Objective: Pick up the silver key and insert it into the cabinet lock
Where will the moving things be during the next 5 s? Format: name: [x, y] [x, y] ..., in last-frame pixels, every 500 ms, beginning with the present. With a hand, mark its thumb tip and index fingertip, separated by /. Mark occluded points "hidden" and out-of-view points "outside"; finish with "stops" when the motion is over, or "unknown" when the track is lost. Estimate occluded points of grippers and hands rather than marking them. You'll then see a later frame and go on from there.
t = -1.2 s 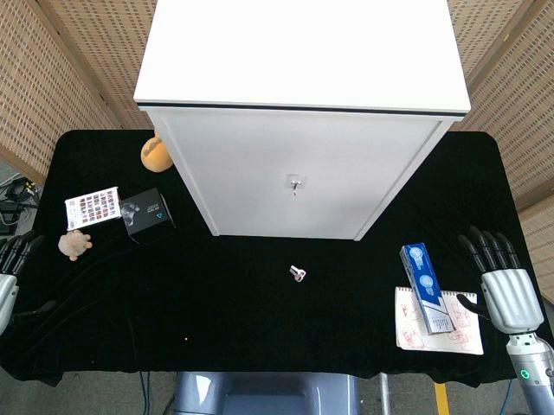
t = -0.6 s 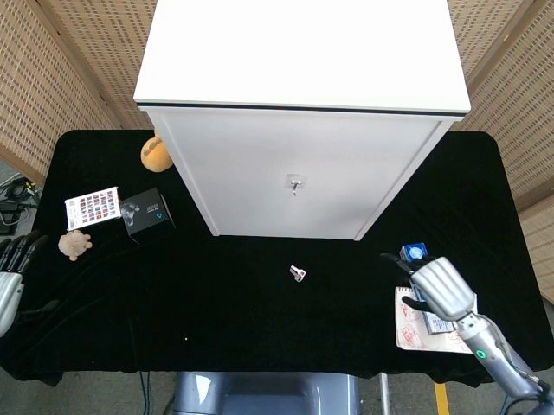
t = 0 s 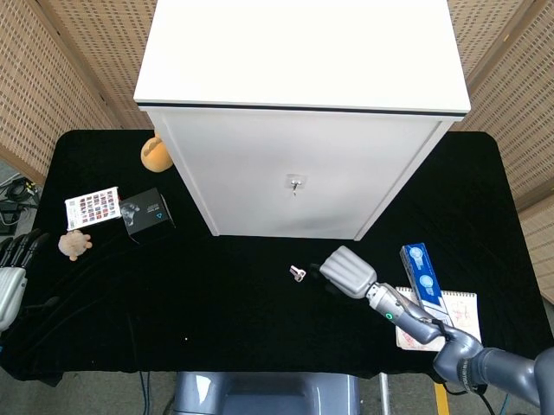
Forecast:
right robot hand: [326, 288]/[307, 269] [310, 283]/[297, 270] [304, 281]/[294, 272] [302, 280]/[294, 272] [301, 279]/[295, 272] [299, 280]/[295, 274] [297, 279]/[291, 274] [293, 277]/[285, 273] [291, 254]/[283, 249] [290, 225]/[282, 220] [292, 202]/[285, 196]

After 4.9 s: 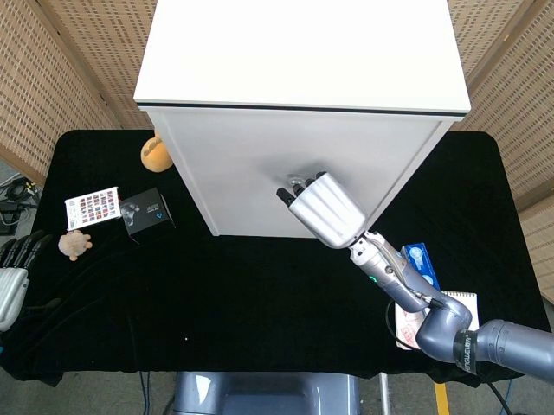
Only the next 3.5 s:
right robot hand: [293, 202]/[285, 196] [292, 201]/[285, 195] [291, 199]/[284, 193] [290, 197]/[282, 191] [292, 197]/[281, 186] [302, 202]/[287, 184] [353, 219]/[337, 199] [428, 229]/[412, 202]

